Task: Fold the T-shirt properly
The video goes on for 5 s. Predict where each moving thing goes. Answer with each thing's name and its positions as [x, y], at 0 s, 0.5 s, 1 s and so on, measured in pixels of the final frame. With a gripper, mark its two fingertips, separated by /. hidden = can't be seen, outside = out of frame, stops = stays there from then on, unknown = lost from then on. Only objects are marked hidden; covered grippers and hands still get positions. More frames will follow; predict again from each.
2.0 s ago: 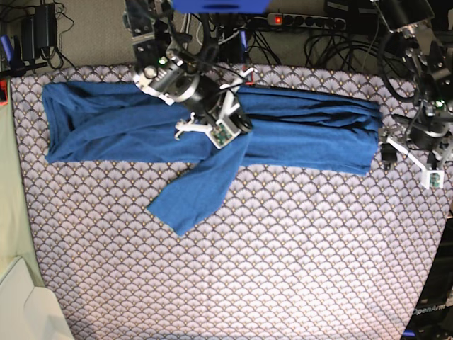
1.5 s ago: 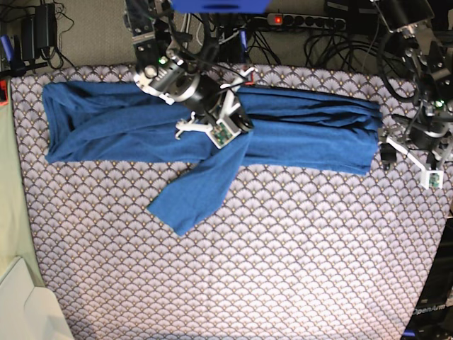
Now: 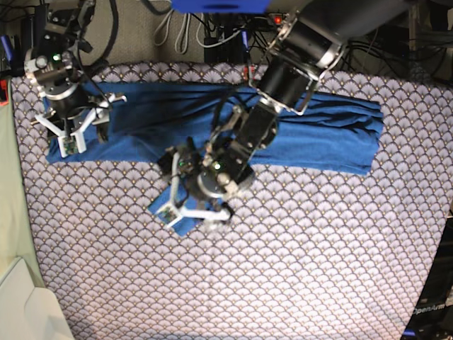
blue T-shirt: [208, 136] [208, 136] [208, 136] [208, 136] [210, 135] [214, 132] [214, 129] [213, 128] stops
robot's left gripper: [197, 211]/[171, 177] [187, 207]/[159, 177] [193, 212]/[164, 184] [185, 207]/[171, 193] [181, 210]/[179, 209] [233, 232]/[232, 231] [315, 189]/[313, 189] [347, 166]/[345, 166] [368, 156]/[367, 156] [363, 137]/[361, 137] [386, 139]/[342, 135]
robot's right gripper: [105, 138]/[82, 144] [92, 138]/[70, 143] [92, 142]/[69, 147] [92, 142]/[69, 147] [92, 142]/[69, 147] [92, 143]/[70, 148] [97, 152]/[75, 158] [105, 153]/[82, 159] stops

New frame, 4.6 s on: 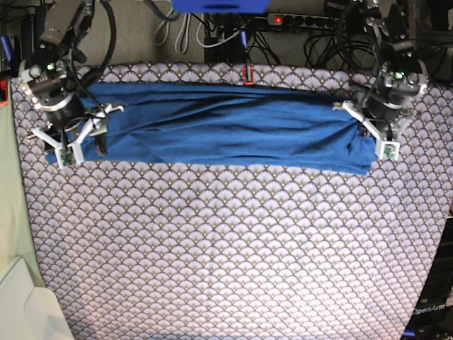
blue T-shirt: [210, 127] [210, 127] [210, 127] [210, 127] [210, 127] [210, 127] [205, 127] [200, 126] [188, 126] [176, 125] [170, 124]
robot's left gripper: [363, 134]/[361, 134] [397, 144]/[352, 141] [402, 141]/[361, 144] [385, 138]/[346, 141] [376, 143]/[338, 142] [375, 143]/[338, 142] [357, 141]/[352, 141] [339, 161]/[335, 160] [280, 168]/[275, 167] [234, 144]/[229, 144] [197, 140]/[192, 140]
robot's right gripper: [105, 152]/[82, 158] [105, 153]/[82, 159] [108, 153]/[86, 160] [107, 153]/[85, 160] [107, 154]/[85, 160] [107, 153]/[85, 160] [107, 153]/[85, 160] [95, 156]/[72, 161] [74, 162]/[51, 167] stops

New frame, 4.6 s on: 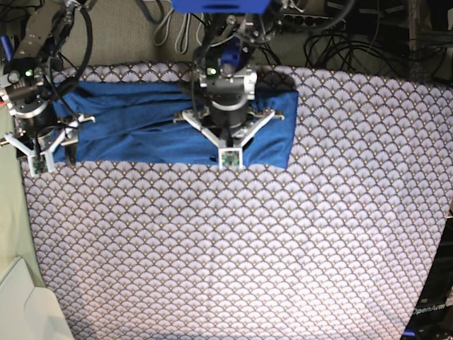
blue T-shirt: [173, 125] [169, 124] [165, 124] [161, 124] stops
robot's left gripper: [230, 146]/[225, 146] [195, 137]/[190, 138] [189, 148]/[185, 149] [181, 144]/[176, 145] [173, 142]/[160, 143] [176, 135]/[140, 135] [166, 138]/[116, 134] [220, 147]/[172, 156] [207, 147]/[161, 156] [182, 172]/[131, 174] [253, 180]/[204, 182]
robot's right gripper: [74, 162]/[52, 168] [74, 161]/[52, 167] [75, 159]/[53, 165] [75, 159]/[53, 165] [75, 159]/[53, 165] [75, 159]/[53, 165] [75, 159]/[53, 165] [78, 159]/[55, 164] [78, 155]/[56, 160] [78, 153]/[56, 158] [78, 150]/[56, 156]

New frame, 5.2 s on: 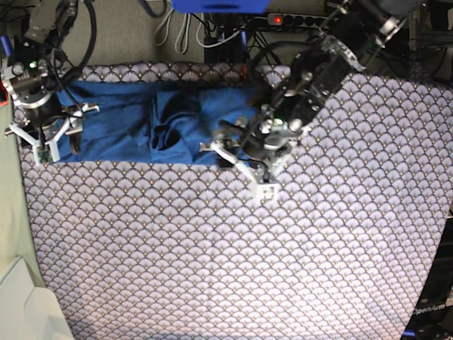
robot's left gripper: [247, 166]/[224, 167] [228, 156]/[227, 156] [177, 126]/[176, 125] [218, 147]/[217, 147] [186, 161]/[185, 161] [211, 219]/[210, 219] [352, 169]/[351, 169] [381, 156]/[366, 161] [376, 157]/[360, 161] stops
robot's right gripper: [78, 150]/[56, 156] [78, 150]/[56, 156] [78, 151]/[56, 157] [71, 151]/[49, 156] [69, 153]/[47, 158] [50, 154]/[28, 158] [58, 152]/[29, 156] [66, 142]/[37, 144] [73, 131]/[46, 129] [74, 127]/[47, 124] [71, 123]/[66, 122]

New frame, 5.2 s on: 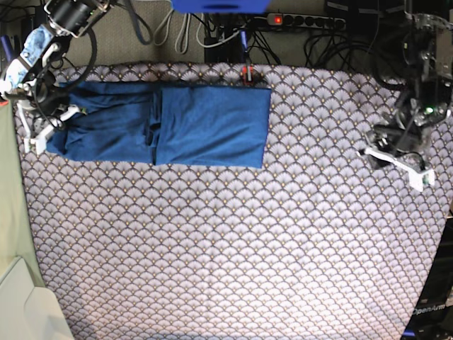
blue T-shirt: [159, 124] [167, 125] [176, 127] [187, 127] [197, 127] [203, 128] [205, 128] [210, 128] [214, 127] stops
robot's left gripper: [385, 161]/[370, 167] [417, 159]/[403, 167] outside/[445, 157] outside outside outside outside outside outside outside/[452, 155] outside/[452, 155]
robot's right gripper: [71, 122]/[69, 122] [82, 138]/[80, 138] [117, 147]/[115, 147] [153, 154]/[151, 155] [197, 151]/[195, 152] [228, 145]/[226, 146] [232, 150]/[229, 149] [250, 143]/[247, 143] [266, 137]/[264, 137] [290, 134]/[270, 136] [262, 165]/[240, 167]

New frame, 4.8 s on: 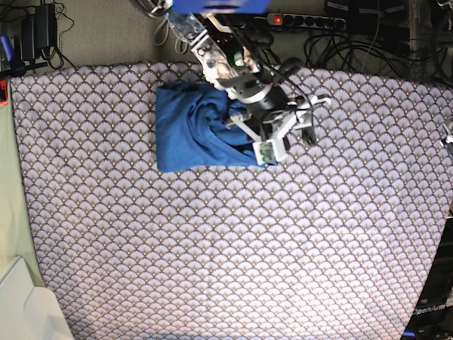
robot's left gripper: outside/[451, 155] outside/[448, 156] outside/[441, 159] outside/[441, 158] outside/[443, 158] outside/[440, 147] [451, 135]/[430, 145] [397, 146]/[376, 157] [285, 141]/[259, 148] [270, 134]/[242, 140] [251, 126]/[222, 128]
robot's right gripper: [313, 141]/[291, 145] [201, 167]/[198, 167] [204, 137]/[203, 137] [263, 100]/[262, 100] [256, 120]/[255, 120] [262, 152]/[261, 153] [270, 161]/[269, 161] [253, 181]/[252, 181] [157, 183]/[146, 185] [126, 192]/[115, 193] [119, 196]/[107, 197]

